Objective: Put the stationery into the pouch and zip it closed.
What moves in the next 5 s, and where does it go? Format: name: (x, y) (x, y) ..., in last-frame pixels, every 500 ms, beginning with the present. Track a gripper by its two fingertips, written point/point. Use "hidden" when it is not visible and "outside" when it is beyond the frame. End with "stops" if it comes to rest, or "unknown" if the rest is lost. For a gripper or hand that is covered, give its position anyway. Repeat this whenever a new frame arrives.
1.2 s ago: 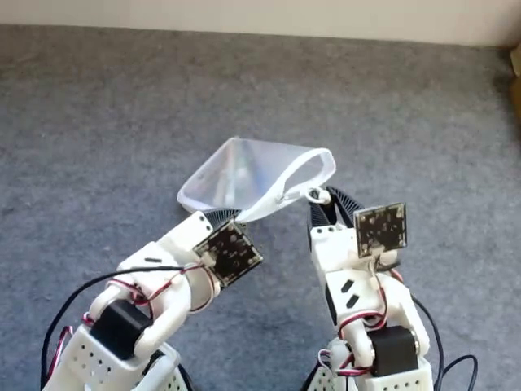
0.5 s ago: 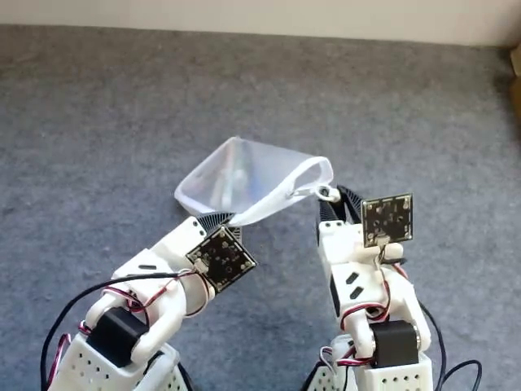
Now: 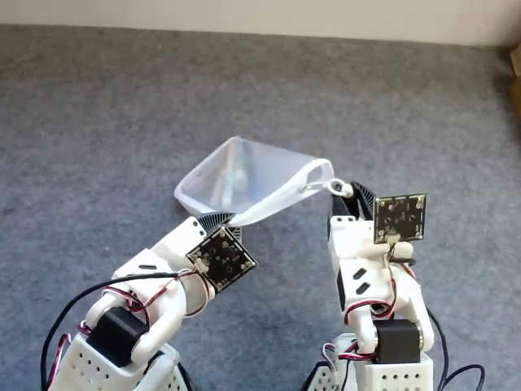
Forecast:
clear zip pouch: (252, 179) (260, 179) (294, 193) (301, 196) (300, 200) (285, 205) (272, 213) (267, 222) (262, 231) stops
blue pen: (251, 172) (260, 169) (296, 181) (303, 183) (302, 187) (288, 192) (277, 202) (276, 214) (274, 226) (274, 231) (274, 231)
white and tan pen: (230, 175) (243, 171) (273, 178) (278, 179) (277, 181) (266, 183) (258, 187) (258, 194) (257, 200) stops
wooden pencil: (221, 178) (235, 173) (266, 186) (273, 189) (272, 191) (259, 193) (250, 197) (248, 204) (246, 211) stops
white and green glue stick: (240, 169) (251, 165) (281, 171) (287, 173) (287, 176) (276, 178) (269, 183) (269, 191) (269, 198) stops
small white eraser: (204, 174) (220, 168) (242, 178) (246, 180) (244, 180) (235, 176) (230, 174) stops
left gripper: (235, 214)/(240, 224) (227, 210)/(232, 220) (199, 209)/(205, 217) (194, 209)/(199, 216) (194, 209)/(199, 216) (177, 213)/(212, 225) (156, 222)/(202, 234) (141, 231)/(172, 239) (126, 241)/(141, 243) (122, 246)/(131, 247) (126, 249)/(135, 250)
right gripper: (339, 187)/(351, 183) (359, 184)/(372, 181) (385, 185)/(397, 184) (391, 186)/(402, 184) (381, 196)/(393, 194) (355, 215)/(366, 213) (339, 231)/(349, 228) (335, 244)/(345, 241) (331, 257)/(341, 254) (333, 269)/(345, 262) (338, 279)/(355, 266)

